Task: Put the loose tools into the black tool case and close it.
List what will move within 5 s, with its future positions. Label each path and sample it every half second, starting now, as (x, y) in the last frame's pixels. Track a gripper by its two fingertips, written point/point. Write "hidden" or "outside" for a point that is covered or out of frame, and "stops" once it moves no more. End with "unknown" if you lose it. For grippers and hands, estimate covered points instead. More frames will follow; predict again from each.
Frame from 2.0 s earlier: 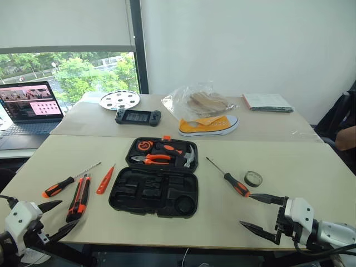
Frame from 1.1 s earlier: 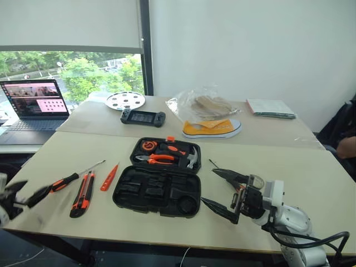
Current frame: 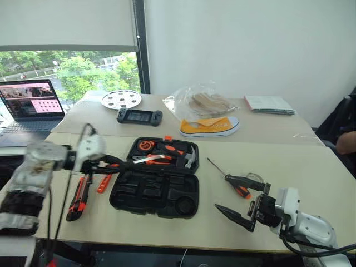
black and orange screwdriver: (132, 163) (154, 175) (155, 174) (153, 175) (155, 176) (155, 176) (154, 176) (158, 176) (152, 177) stops
black and orange screwdriver: (230, 180) (231, 180) (233, 180) (231, 179) (231, 180) (231, 180) (230, 179) (236, 180) (234, 165) (172, 179) (170, 181)
left gripper: (125, 162)/(122, 169) (143, 171)/(140, 176) (145, 171)/(142, 177) (155, 170)/(151, 172) (154, 176)/(151, 179) (144, 179)/(143, 189) (111, 179)/(117, 204) (125, 181)/(127, 209) (121, 182)/(126, 208) (116, 187)/(123, 211) (116, 188)/(123, 212)
right gripper: (225, 177)/(215, 204) (228, 179)/(216, 204) (229, 180)/(215, 206) (229, 184)/(216, 210) (233, 185)/(220, 210) (244, 183)/(231, 206) (255, 174)/(245, 195) (243, 182)/(233, 192) (241, 165)/(234, 172) (179, 175)/(176, 183) (175, 173)/(173, 182)

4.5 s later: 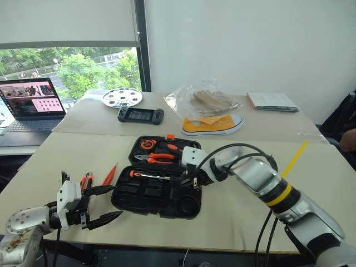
black and orange screwdriver: (172, 179) (170, 181) (167, 184) (166, 184) (165, 185) (168, 185) stops
orange voltage tester pen: (108, 179) (106, 180) (104, 180) (103, 181) (102, 181) (105, 180) (106, 179) (104, 181) (113, 181) (137, 185) (140, 185)
left gripper: (116, 187)/(123, 211) (116, 188)/(123, 212) (115, 189)/(123, 212) (112, 189)/(121, 212) (106, 189)/(116, 211) (51, 204)/(72, 215) (63, 181)/(84, 187) (96, 175)/(110, 180) (109, 178)/(115, 183) (130, 179)/(132, 189) (135, 180)/(135, 190)
right gripper: (179, 175)/(176, 183) (175, 173)/(173, 182) (170, 171)/(169, 181) (163, 174)/(160, 183) (158, 178)/(154, 186) (191, 174)/(185, 193) (203, 163)/(198, 191) (195, 158)/(189, 186) (198, 158)/(191, 186) (206, 165)/(201, 194) (208, 167)/(202, 197)

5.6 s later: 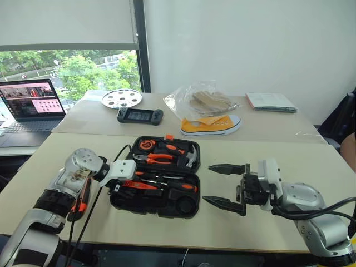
black tool case: (157, 177) (157, 177) (158, 176) (157, 176) (155, 177) (161, 176) (157, 177) (158, 177) (159, 177) (162, 177) (165, 177)
black and orange screwdriver: (155, 176) (155, 176) (155, 175) (155, 175) (153, 176) (159, 175) (155, 176) (155, 176) (157, 176) (160, 176) (163, 176)
black and orange screwdriver: (171, 184) (171, 184) (171, 184) (171, 184) (169, 184) (174, 184) (171, 185) (171, 185) (173, 185) (176, 185) (179, 185)
orange voltage tester pen: (141, 185) (141, 185) (142, 185) (141, 185) (139, 186) (145, 184) (141, 186) (141, 186) (143, 186) (146, 185) (149, 185)
orange and black utility knife: (81, 197) (82, 196) (82, 196) (82, 196) (79, 198) (86, 193) (81, 196) (110, 195) (142, 195) (148, 198) (153, 200)
roll of black tape: hidden hidden hidden (256, 180) (254, 180) (259, 182) (256, 180) (256, 181) (258, 181) (261, 182) (265, 183)
left gripper: (139, 179)/(134, 195) (140, 179)/(135, 194) (142, 181)/(138, 191) (132, 181)/(131, 190) (75, 180)/(90, 196) (33, 207)/(60, 210) (71, 197)/(86, 196) (105, 195)/(114, 199) (135, 194)/(138, 204) (140, 196)/(143, 205) (147, 194)/(150, 203)
right gripper: (207, 167)/(202, 197) (207, 168)/(202, 197) (207, 169)/(201, 198) (207, 169)/(201, 199) (208, 171)/(201, 202) (201, 174)/(196, 206) (201, 172)/(195, 204) (206, 173)/(199, 204) (212, 175)/(205, 205) stops

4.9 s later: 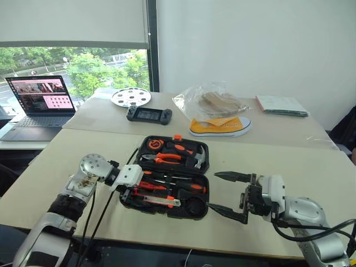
roll of black tape: (265, 183) (261, 181) (262, 182) (263, 183) (265, 183) (264, 182) (266, 182) (238, 175) (192, 201) (198, 205) (198, 206)
left gripper: (145, 197)/(150, 206) (155, 179)/(150, 189) (157, 192)/(155, 195) (157, 194)/(155, 197) (151, 189)/(149, 197) (127, 177)/(128, 203) (136, 176)/(135, 203) (139, 177)/(138, 204) (135, 184)/(136, 212) (134, 184)/(134, 211) (122, 162)/(126, 172)
right gripper: (214, 174)/(206, 203) (213, 175)/(206, 205) (212, 175)/(205, 204) (216, 175)/(208, 203) (245, 181)/(234, 205) (284, 193)/(269, 210) (264, 177)/(259, 188) (237, 176)/(233, 182) (192, 204)/(187, 212) (194, 202)/(195, 216) (210, 181)/(209, 187)

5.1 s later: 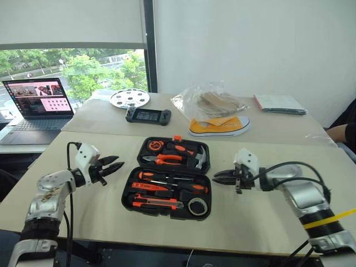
black tool case: (167, 178) (170, 180) (174, 188) (174, 190) (174, 190) (174, 188) (177, 181) (184, 186) (185, 195) (186, 202) (183, 197)
black and orange screwdriver: (165, 177) (167, 180) (169, 187) (169, 189) (169, 189) (169, 187) (170, 183) (174, 182) hidden hidden hidden
black and orange screwdriver: (181, 186) (184, 188) (187, 197) (187, 198) (187, 198) (187, 196) (188, 190) (192, 189) hidden hidden hidden
orange voltage tester pen: (151, 187) (153, 190) (155, 198) (155, 201) (155, 202) (155, 199) (158, 193) (163, 195) hidden hidden hidden
orange and black utility knife: (156, 202) (158, 206) (160, 215) (160, 218) (160, 219) (161, 215) (165, 209) (171, 211) hidden hidden hidden
roll of black tape: (197, 206) (202, 210) (206, 221) (206, 222) (207, 223) (206, 219) (210, 209) (216, 207) hidden hidden hidden
left gripper: (119, 157)/(125, 162) (138, 170)/(137, 174) (139, 174)/(139, 179) (130, 167)/(138, 174) (145, 165)/(145, 168) (145, 163)/(144, 166) (141, 161)/(141, 164) (138, 168)/(139, 171) (144, 170)/(144, 173) (148, 178)/(147, 181) (158, 175)/(157, 178)
right gripper: (214, 175)/(212, 179) (209, 177)/(209, 180) (215, 184)/(214, 189) (222, 176)/(217, 185) (211, 171)/(210, 175) (211, 168)/(210, 172) (215, 164)/(214, 167) (226, 171)/(224, 175) (230, 202)/(229, 205) (225, 226)/(225, 229) (219, 221)/(218, 223)

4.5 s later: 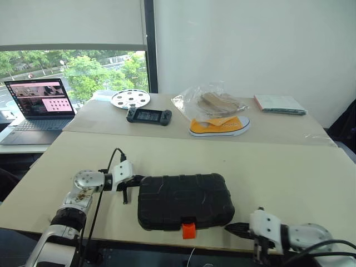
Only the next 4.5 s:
black tool case: (186, 202) (183, 197) (180, 192) (179, 189) (179, 189) (179, 189) (179, 189) (179, 189) (176, 188) (172, 187)
left gripper: (148, 178)/(147, 181) (158, 175)/(157, 178) (168, 172)/(168, 175) (175, 171)/(176, 173) stops
right gripper: (225, 226)/(225, 229) (219, 221)/(218, 223) (212, 216)/(212, 218) (205, 211)/(204, 213) (201, 207)/(201, 209) (200, 204)/(199, 206) (202, 205)/(202, 206) (203, 203)/(202, 205) (198, 202)/(197, 203) (193, 200)/(193, 202)

